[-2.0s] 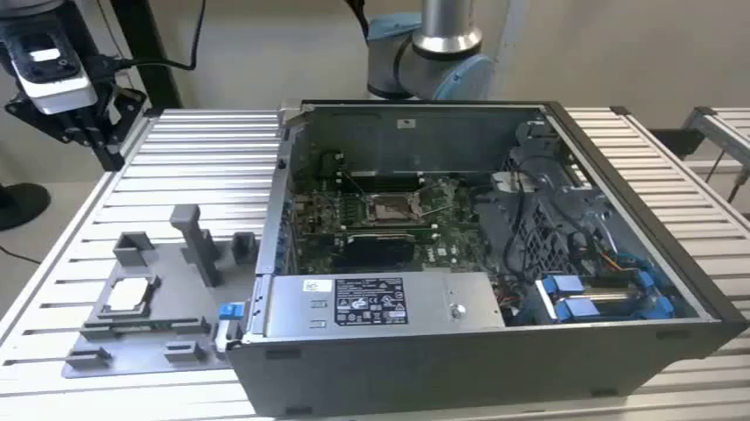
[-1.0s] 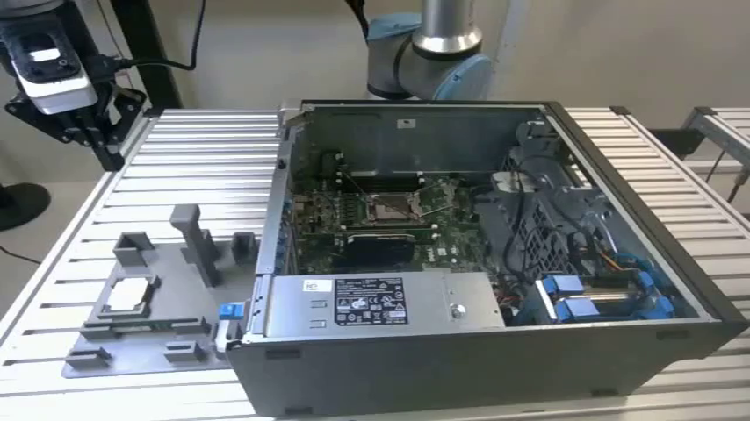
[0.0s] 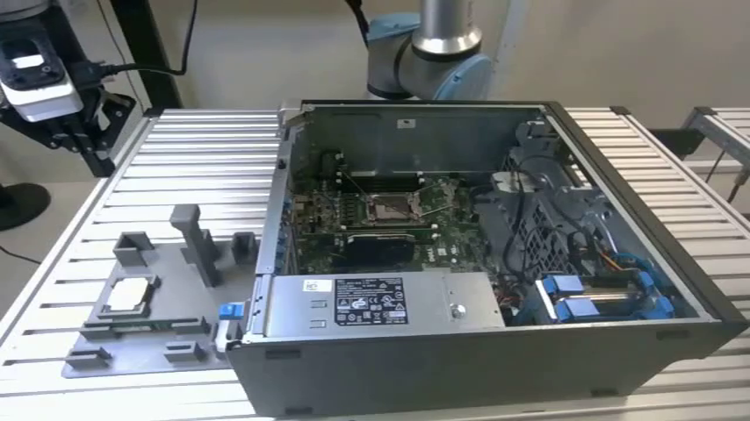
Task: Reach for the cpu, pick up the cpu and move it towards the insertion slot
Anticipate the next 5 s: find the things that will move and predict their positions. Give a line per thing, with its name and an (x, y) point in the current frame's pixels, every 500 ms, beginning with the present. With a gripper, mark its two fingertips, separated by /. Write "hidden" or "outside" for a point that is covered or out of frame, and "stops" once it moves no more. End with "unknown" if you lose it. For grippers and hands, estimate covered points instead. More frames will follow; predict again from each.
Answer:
gripper: (104, 169)/(104, 169) (98, 177)/(98, 177) (94, 184)/(94, 184) (93, 187)/(93, 187) (93, 187)/(93, 187) (93, 187)/(93, 187) (129, 178)/(45, 179) stops

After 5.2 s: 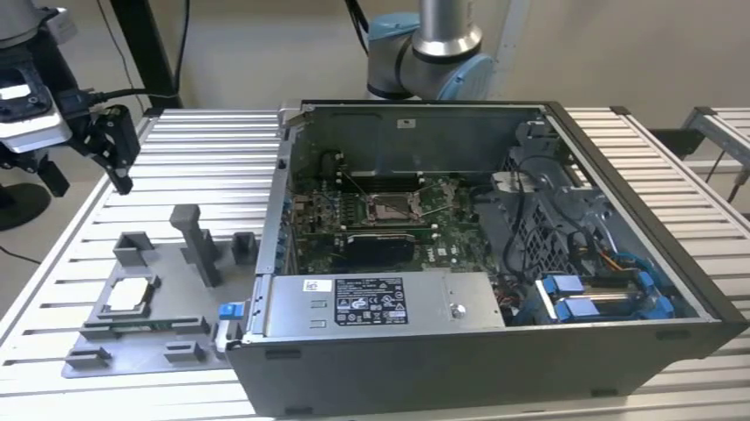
gripper: (131, 182)/(47, 184) (132, 187)/(50, 189) (134, 191)/(52, 193) (134, 192)/(53, 194) (135, 192)/(53, 194) (136, 195)/(55, 197) (137, 198)/(57, 200) (139, 201)/(60, 203) stops

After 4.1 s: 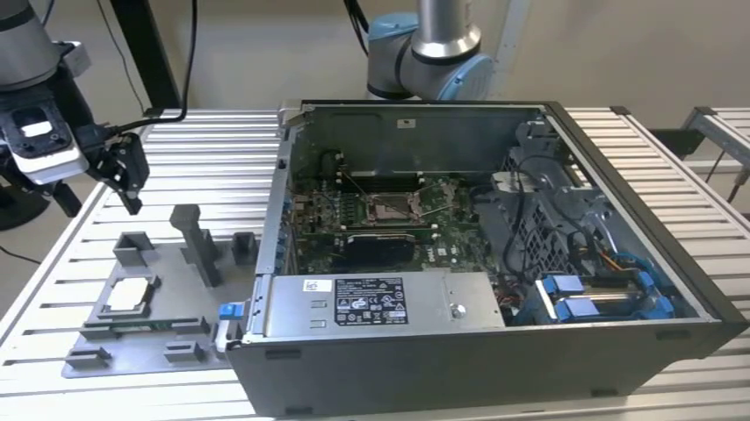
gripper: (140, 203)/(61, 205) (140, 204)/(61, 206) (140, 204)/(62, 206) (141, 205)/(62, 207) (142, 209)/(64, 211) (143, 212)/(66, 214) (145, 215)/(68, 217) (145, 218)/(69, 220) (145, 221)/(68, 223) stops

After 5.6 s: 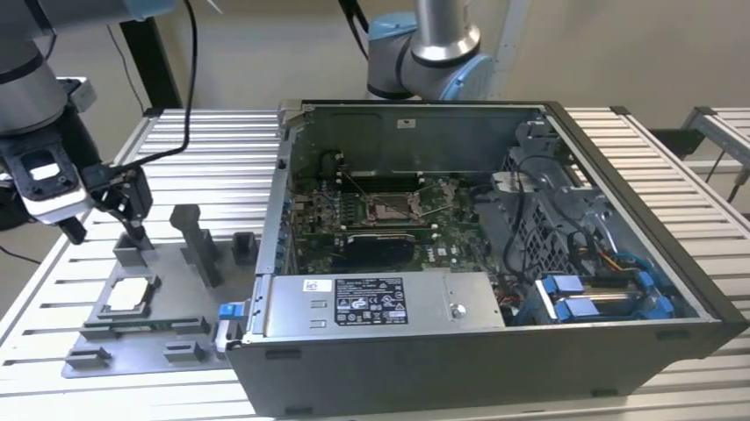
gripper: (143, 230)/(66, 233) (142, 237)/(65, 240) (142, 243)/(65, 246) (141, 250)/(65, 253) (141, 255)/(66, 258) (142, 256)/(66, 260) (142, 257)/(67, 260) (143, 259)/(68, 262) (144, 261)/(70, 265) (145, 264)/(71, 267) (147, 268)/(74, 271)

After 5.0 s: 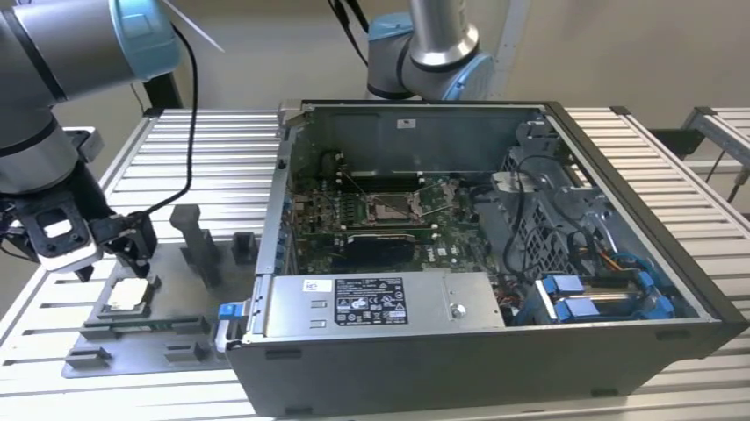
gripper: (147, 268)/(74, 271) (149, 272)/(77, 275) (151, 276)/(80, 279) (152, 279)/(82, 282) (154, 282)/(84, 285) (155, 284)/(86, 287) (156, 285)/(87, 289) (156, 286)/(87, 289) (156, 286)/(87, 290) (126, 293)/(126, 293) (126, 293)/(126, 293)

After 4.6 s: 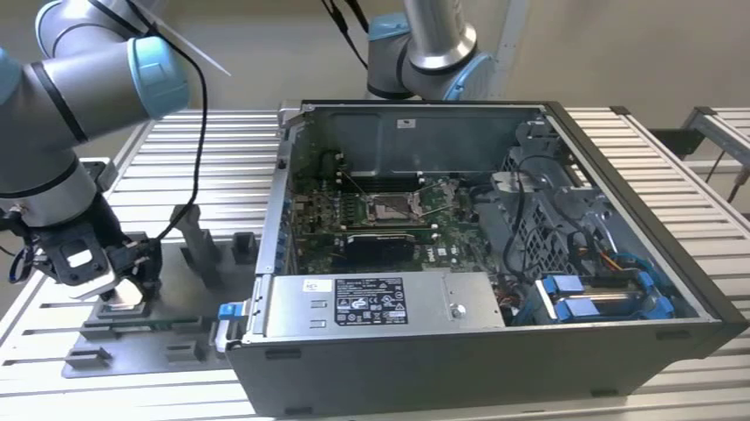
square silver CPU: (127, 294) (126, 293) (126, 293) (126, 293) (124, 290) (121, 285) (117, 280) (114, 276) (111, 272) (108, 268) (104, 263)
gripper: (126, 293)/(126, 293) (126, 293)/(126, 293) (126, 293)/(126, 293) (126, 293)/(126, 293) (125, 291)/(125, 291) (122, 287)/(122, 287) (119, 283)/(119, 283) (116, 279)/(116, 279) (113, 275)/(113, 275) (110, 270)/(110, 270) (107, 266)/(107, 266)

